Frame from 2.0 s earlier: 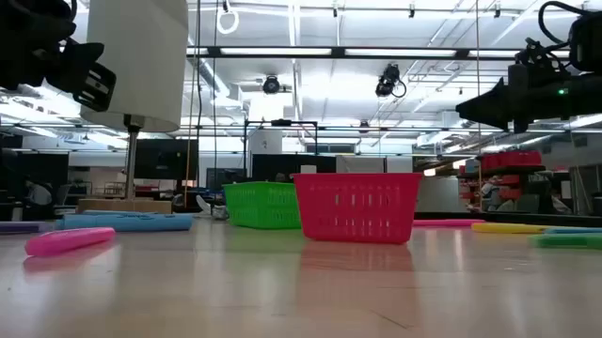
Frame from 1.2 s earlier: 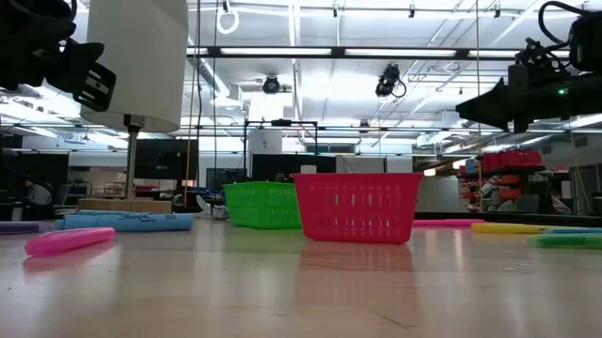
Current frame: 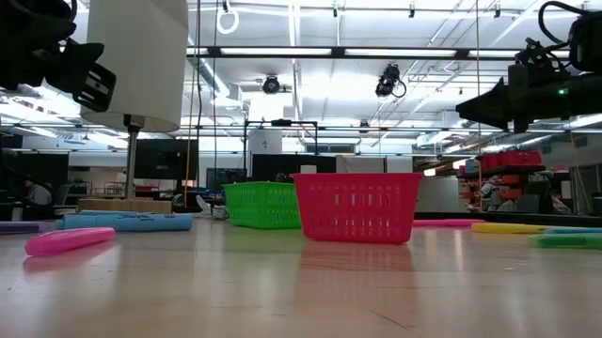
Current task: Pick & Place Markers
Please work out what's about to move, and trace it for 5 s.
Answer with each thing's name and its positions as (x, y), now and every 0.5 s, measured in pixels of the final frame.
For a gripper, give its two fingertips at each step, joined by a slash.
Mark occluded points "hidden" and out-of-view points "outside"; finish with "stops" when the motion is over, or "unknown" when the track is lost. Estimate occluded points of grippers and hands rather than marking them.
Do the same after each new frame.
robot's left gripper: (101, 50)/(73, 30) (103, 51)/(76, 31) (134, 18)/outside outside outside outside outside outside outside outside outside

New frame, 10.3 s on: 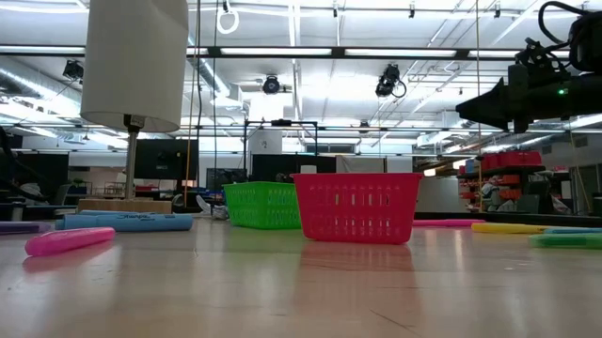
pink highlighter: hidden (176, 21) (268, 38) (314, 72) (332, 106) (333, 140) (334, 167) (337, 175) (342, 177) hidden hidden
robot's left gripper: outside (152, 4)/(161, 0) (275, 55)/(282, 52) (331, 87)/(337, 84) (332, 119)/(337, 117) (331, 153)/(337, 152) (333, 178)/(339, 177) (335, 178)/(343, 176) (338, 177)/(349, 175) (329, 179)/(359, 173) (330, 179)/(361, 172)

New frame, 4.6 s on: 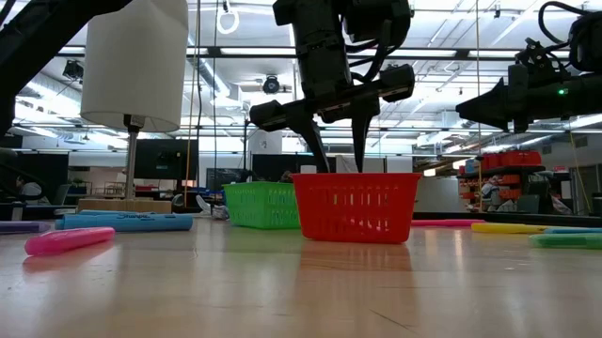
robot's left gripper: (329, 179)/(359, 173) (334, 178)/(365, 171) (337, 158)/(369, 148) (335, 116)/(364, 99) (292, 91)/(302, 65) (243, 102)/(223, 86) (251, 98)/(227, 84) (219, 59)/(185, 46) (112, 34)/(51, 14) (74, 26)/(2, 3) (58, 81)/outside

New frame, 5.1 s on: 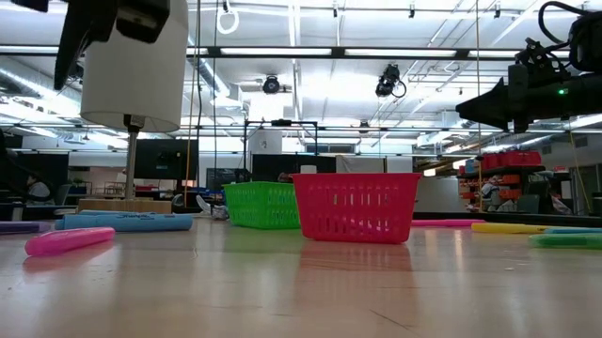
yellow highlighter: hidden hidden hidden hidden hidden hidden (47, 94) (62, 81) (64, 81) (50, 79) (58, 76)
robot's left gripper: (53, 90)/outside (12, 150)/outside outside outside outside outside (40, 116)/(28, 112) (43, 88)/(37, 84) (26, 80)/(25, 75) (5, 71)/(8, 67) (8, 66)/(14, 63)

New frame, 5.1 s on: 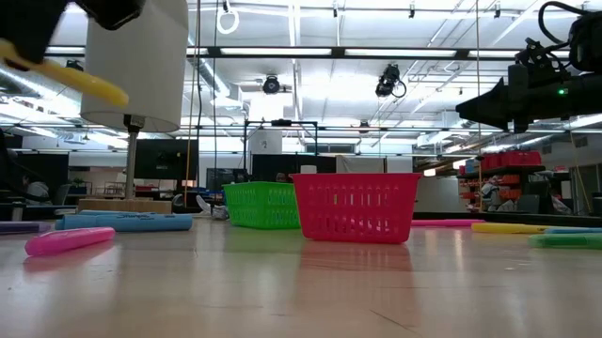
yellow highlighter: (60, 75) (166, 78) (262, 85) (313, 106) (322, 127) (336, 150) (349, 174) hidden hidden hidden hidden
robot's left gripper: (29, 66)/(35, 63) (167, 87)/(173, 85) (276, 100)/(281, 99) (315, 118)/(320, 117) (328, 139)/(333, 138) (351, 181)/(356, 180) (347, 183)/(360, 180) (336, 186)/(371, 176) (336, 186)/(376, 175) (339, 169)/(379, 156) (344, 130)/(382, 109)

